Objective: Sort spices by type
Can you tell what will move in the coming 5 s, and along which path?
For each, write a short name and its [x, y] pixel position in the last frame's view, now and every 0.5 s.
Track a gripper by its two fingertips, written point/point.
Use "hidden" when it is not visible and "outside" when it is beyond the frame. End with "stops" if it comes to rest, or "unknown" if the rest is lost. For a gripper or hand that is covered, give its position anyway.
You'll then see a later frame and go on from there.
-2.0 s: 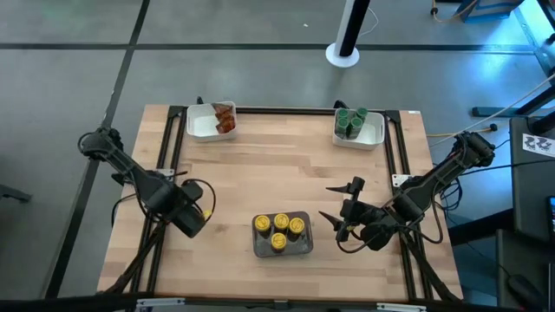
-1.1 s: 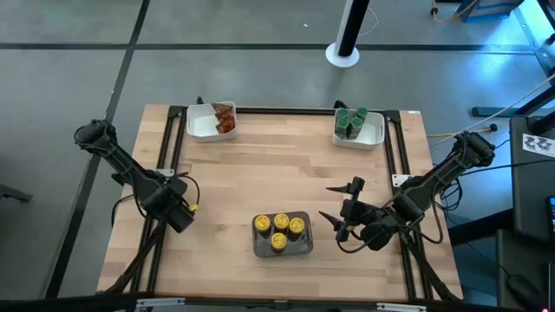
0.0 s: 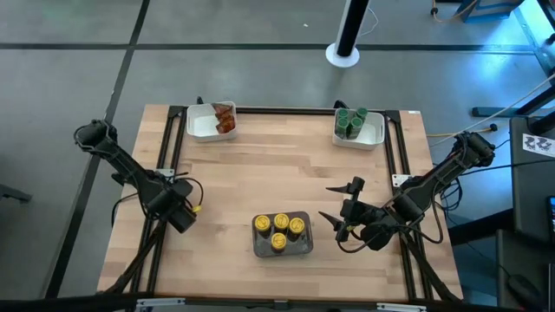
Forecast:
robot's left gripper: [177, 203]/[177, 203] [186, 199]/[186, 199] [200, 167]/[200, 167] [206, 133]/[206, 133] [201, 116]/[201, 116] [203, 118]/[203, 118] [205, 117]/[205, 117] [201, 110]/[204, 116] [217, 103]/[220, 110] [225, 141]/[225, 141] [225, 153]/[225, 153]
robot's right gripper: [319, 212]/[326, 189] [319, 212]/[326, 189] [319, 212]/[326, 189] [319, 212]/[326, 189] [319, 211]/[327, 189] [319, 209]/[327, 187] [320, 209]/[327, 187] [320, 209]/[327, 187] [317, 214]/[324, 192] [314, 212]/[320, 189] [315, 180]/[316, 174]

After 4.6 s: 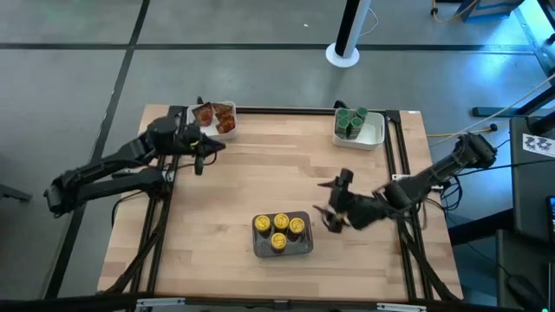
robot's left gripper: [226, 145]/[226, 146] [226, 154]/[226, 154] [224, 154]/[224, 154] [223, 155]/[223, 155] [223, 158]/[223, 158] [219, 152]/[219, 152] [219, 158]/[219, 158] stops
robot's right gripper: [313, 206]/[318, 186] [318, 175]/[318, 172] [341, 160]/[341, 159] [351, 164]/[351, 164] stops

